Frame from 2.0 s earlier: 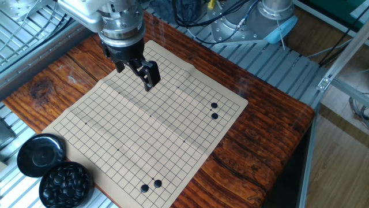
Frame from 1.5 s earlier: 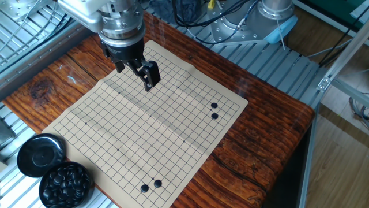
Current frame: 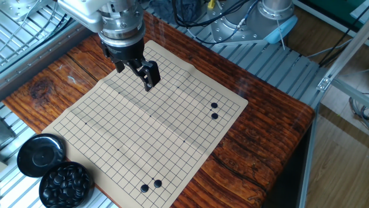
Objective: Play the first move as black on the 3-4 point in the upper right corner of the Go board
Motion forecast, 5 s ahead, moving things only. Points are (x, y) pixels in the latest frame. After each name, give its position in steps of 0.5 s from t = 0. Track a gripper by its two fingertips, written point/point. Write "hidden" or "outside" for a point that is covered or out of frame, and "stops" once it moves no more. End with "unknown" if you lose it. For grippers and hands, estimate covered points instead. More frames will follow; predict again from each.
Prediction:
gripper: (147, 86)/(122, 69) (147, 86)/(122, 69) (135, 81)/(135, 80) (147, 80)/(147, 80) (146, 81)/(146, 81) (146, 81)/(146, 80) (146, 80)/(145, 80) (145, 79)/(145, 79) (138, 85)/(138, 85) (128, 90)/(128, 90) (100, 106)/(99, 106)

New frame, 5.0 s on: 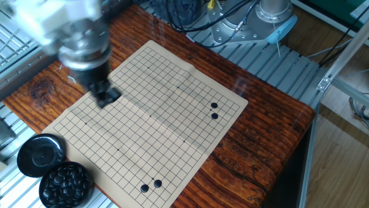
gripper: (101, 105)/(101, 105) (85, 123)/(85, 123) (87, 124)/(86, 123) (91, 127)/(90, 126) (85, 141)/(81, 140) (73, 151)/(66, 151) (64, 151)/(47, 156) (66, 151)/(47, 158) (70, 149)/(50, 159) (74, 145)/(54, 155) (74, 144)/(56, 153)

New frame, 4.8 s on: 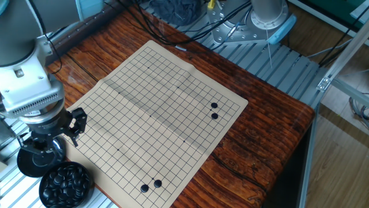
gripper: (75, 143)/(57, 152) (71, 148)/(53, 158) (69, 155)/(51, 167) (68, 157)/(50, 168) (69, 152)/(51, 163) (69, 149)/(52, 159) (64, 155)/(48, 166) (64, 163)/(48, 174) (66, 167)/(50, 178) (66, 170)/(50, 181) (68, 172)/(55, 181)

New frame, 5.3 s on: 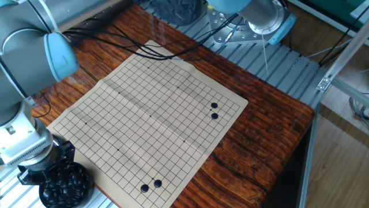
gripper: (68, 172)/(56, 181) (67, 172)/(55, 180) (66, 173)/(57, 179) (66, 173)/(60, 177) (63, 171)/(60, 173) (62, 171)/(58, 172) (62, 173)/(58, 173) (62, 174)/(62, 174) (63, 175)/(62, 175) (62, 188)/(55, 185) (61, 195)/(54, 191)

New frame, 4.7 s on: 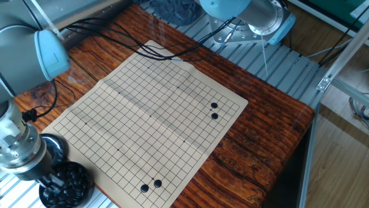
gripper: (61, 191)/(55, 188) (61, 194)/(55, 190) (70, 187)/(63, 184) (69, 185)/(62, 182) (66, 184)/(59, 182) (64, 184)/(59, 182) (67, 185)/(58, 182) (68, 185)/(59, 181) (67, 180)/(58, 177) (64, 180)/(55, 177) (60, 185)/(51, 182)

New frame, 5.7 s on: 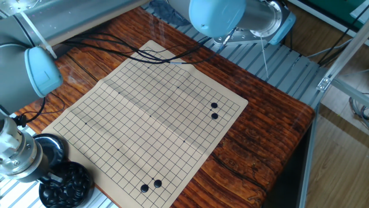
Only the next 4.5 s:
gripper: (56, 186)/(54, 185) (60, 185)/(53, 183) (63, 184)/(54, 181) (65, 183)/(55, 180) (62, 180)/(52, 178) (64, 181)/(54, 179) (71, 177)/(61, 177) (73, 176)/(63, 176) (75, 176)/(62, 176) (73, 177)/(60, 177)

